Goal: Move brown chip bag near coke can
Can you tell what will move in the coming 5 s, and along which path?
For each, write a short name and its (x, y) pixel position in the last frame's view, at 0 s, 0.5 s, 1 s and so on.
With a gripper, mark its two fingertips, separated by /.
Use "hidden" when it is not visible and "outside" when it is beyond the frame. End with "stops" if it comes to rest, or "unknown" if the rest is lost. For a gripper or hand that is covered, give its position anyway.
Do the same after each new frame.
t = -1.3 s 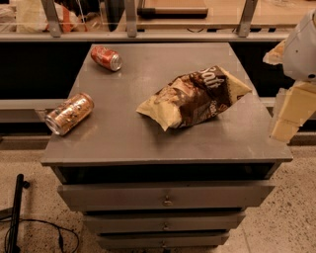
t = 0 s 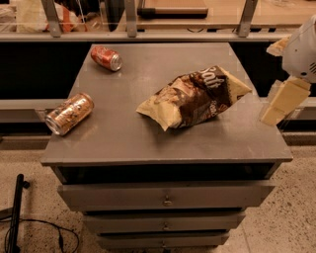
brown chip bag: (193, 98) (193, 98) (193, 98) (193, 98) (193, 98) (190, 92) (192, 85) (194, 64) (191, 51) (181, 45) (170, 42)
robot gripper: (262, 125)/(267, 50) (248, 118)/(260, 49) (236, 111)/(250, 49) (219, 109)/(236, 51) (209, 102)/(222, 55) (208, 86)/(213, 65) (210, 70)/(213, 60) (213, 52)/(215, 44) (207, 40)/(210, 33) (196, 31)/(199, 27) (184, 27)/(187, 23)

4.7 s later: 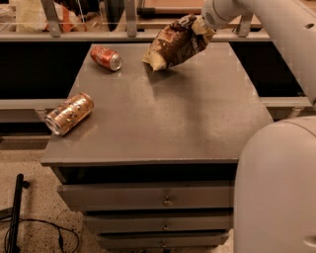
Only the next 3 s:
brown chip bag: (178, 43) (166, 43) (154, 46) (149, 49) (148, 51) stops
red coke can: (106, 58) (106, 58) (105, 58) (100, 61) stops
robot gripper: (193, 29)/(195, 25) (179, 28)/(182, 24) (167, 33)/(169, 28) (161, 39)/(164, 31) (155, 47)/(160, 31) (157, 53)/(163, 31) (160, 59)/(167, 32)

